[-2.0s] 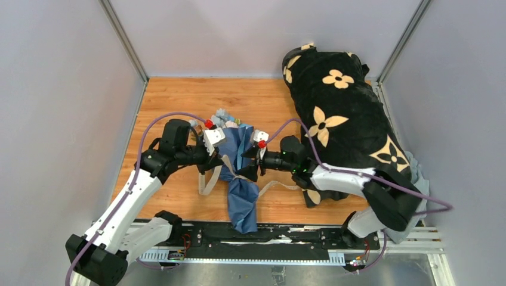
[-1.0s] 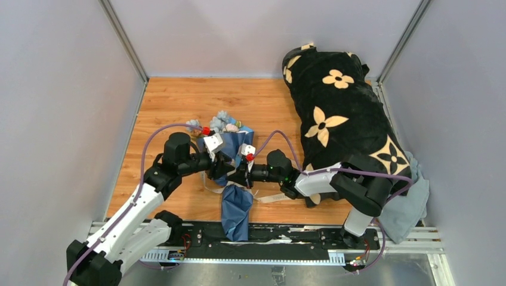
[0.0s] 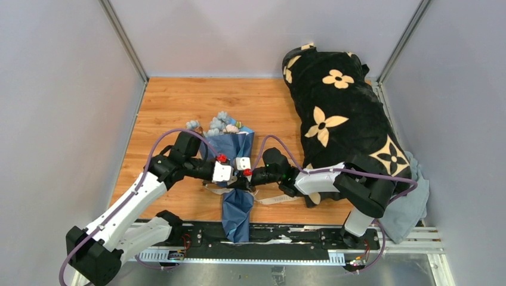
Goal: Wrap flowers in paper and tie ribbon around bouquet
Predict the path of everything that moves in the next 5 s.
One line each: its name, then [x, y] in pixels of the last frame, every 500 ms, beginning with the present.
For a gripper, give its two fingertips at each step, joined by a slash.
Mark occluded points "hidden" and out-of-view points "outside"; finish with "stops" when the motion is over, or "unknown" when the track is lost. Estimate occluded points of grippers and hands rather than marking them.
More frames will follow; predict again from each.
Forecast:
cream ribbon: [249, 192] [248, 191] [247, 190] [234, 180] [212, 164] [195, 152] [214, 170] [223, 180] [222, 180] [201, 177] [200, 176]
robot's left gripper: [234, 178]/[234, 179] [230, 175]/[230, 175] [232, 169]/[232, 169] [234, 171]/[234, 171] [232, 171]/[232, 171] [227, 173]/[227, 173] [226, 170]/[226, 170] [225, 162]/[225, 162] [226, 162]/[226, 162] [173, 141]/[188, 154] [160, 160]/[168, 168]
robot's right gripper: [226, 187]/[226, 187] [247, 163]/[251, 151] [292, 156]/[304, 150] [292, 166]/[298, 163] [273, 125]/[273, 125] [169, 124]/[169, 123] [222, 125]/[234, 112] [231, 183]/[240, 167] [221, 167]/[221, 167] stops

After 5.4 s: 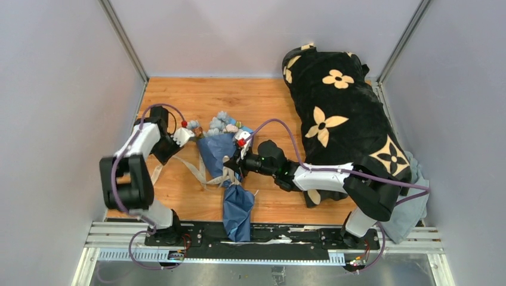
blue-wrapped flower bouquet: [229, 170] [230, 166] [229, 166] [229, 166] [229, 166] [229, 166] [229, 166] [228, 166] [228, 166] [227, 165] [235, 156]
cream ribbon: [199, 175] [221, 182] [235, 193] [251, 202] [251, 202] [250, 201] [250, 201] [250, 201] [250, 201] [251, 202] [253, 197]
robot's left gripper: [166, 164]/[166, 164] [237, 183]/[237, 183] [269, 200]/[266, 207] [218, 147]/[229, 169] [218, 160]/[228, 177] [224, 163]/[228, 174] [226, 164]/[229, 172] [227, 168]/[227, 168] [215, 175]/[215, 175] [215, 177]/[215, 177] [228, 162]/[228, 162]
robot's right gripper: [224, 163]/[224, 163] [219, 164]/[219, 164] [225, 167]/[225, 167] [227, 170]/[227, 170] [227, 172]/[227, 172] [225, 173]/[225, 173] [226, 175]/[226, 175] [228, 181]/[227, 168] [241, 144]/[252, 138] [241, 149]/[244, 149] [268, 139]/[268, 139]

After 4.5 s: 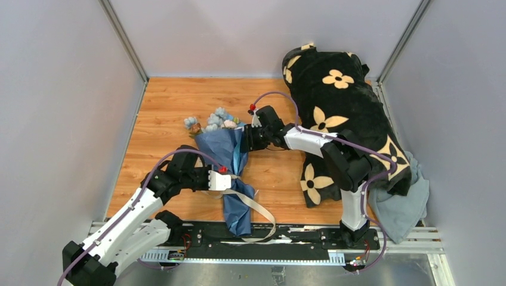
blue-wrapped flower bouquet: [226, 166] [234, 156] [243, 151] [253, 146] [257, 144] [256, 144] [255, 143] [255, 141] [255, 140] [254, 143] [253, 146]
cream ribbon: [251, 202] [253, 197] [253, 194] [254, 191] [253, 188] [251, 187] [250, 187] [249, 189] [248, 191] [249, 184] [251, 176]
robot's left gripper: [214, 178]/[214, 178] [226, 162]/[226, 162] [233, 167]/[233, 167] [232, 164]/[232, 164] [231, 163]/[231, 163] [226, 155]/[226, 155] [233, 154]/[228, 166] [240, 170]/[231, 181] [235, 173]/[227, 182] [234, 175]/[234, 175] [247, 151]/[247, 151]
robot's right gripper: [241, 150]/[246, 149] [263, 141]/[263, 141] [285, 135]/[294, 136] [247, 141]/[251, 134] [249, 153]/[251, 149] stops

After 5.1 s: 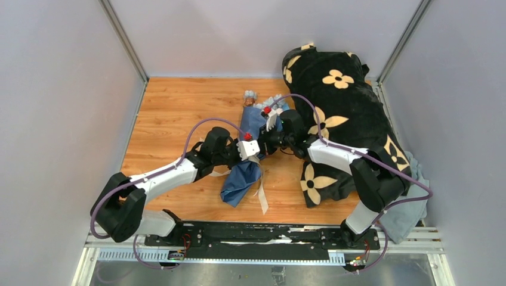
robot's right gripper: [251, 149]/[251, 149] [248, 154]/[250, 152] [253, 133]/[253, 132] [251, 149]/[251, 149] [254, 158]/[255, 158] [249, 161]/[250, 160] [247, 161]/[248, 160] [247, 162]/[247, 162] [249, 160]/[249, 160] [249, 159]/[249, 159] [254, 155]/[254, 155]

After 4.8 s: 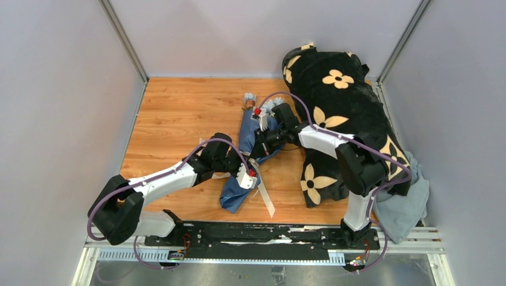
cream ribbon: [254, 176] [252, 174] [251, 172] [252, 171] [254, 168] [257, 164] [258, 163] [256, 162] [258, 163] [256, 161] [249, 164]
robot's left gripper: [249, 159]/[249, 159] [244, 160]/[244, 160] [226, 134]/[223, 156] [230, 149]/[229, 154] [220, 152]/[220, 152] [220, 156]/[220, 156] [224, 160]/[224, 160] [223, 161]/[223, 161] [223, 161]/[223, 161] [222, 158]/[220, 165] [238, 142]/[237, 151]
robot's right gripper: [250, 157]/[250, 157] [257, 155]/[257, 155] [257, 155]/[257, 155] [257, 154]/[257, 154] [270, 159]/[270, 159] [273, 165]/[273, 165] [260, 160]/[268, 156] [271, 173]/[275, 171] [261, 164]/[265, 161] [259, 159]/[263, 156] [263, 161]/[268, 156]

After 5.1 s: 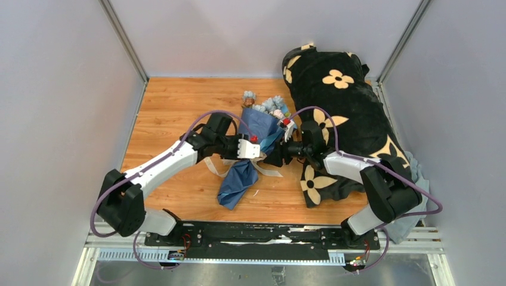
cream ribbon: [248, 164] [250, 164] [251, 165] [254, 165] [254, 166] [255, 167] [255, 167] [258, 167] [264, 167] stops
robot's left gripper: [241, 145]/[240, 153] [249, 152]/[249, 158] [251, 157]/[251, 159] [251, 159]/[251, 159] [253, 158]/[253, 158] [250, 153]/[250, 163] [254, 152]/[254, 157] [258, 153]/[258, 153] [256, 158]/[256, 158] stops
robot's right gripper: [264, 160]/[268, 156] [263, 157]/[267, 155] [265, 156]/[265, 156] [259, 154]/[259, 154] [256, 157]/[260, 153] [269, 152]/[272, 150] [266, 152]/[270, 150] [266, 153]/[266, 153] [264, 155]/[267, 151] [279, 147]/[280, 147] [265, 152]/[266, 152]

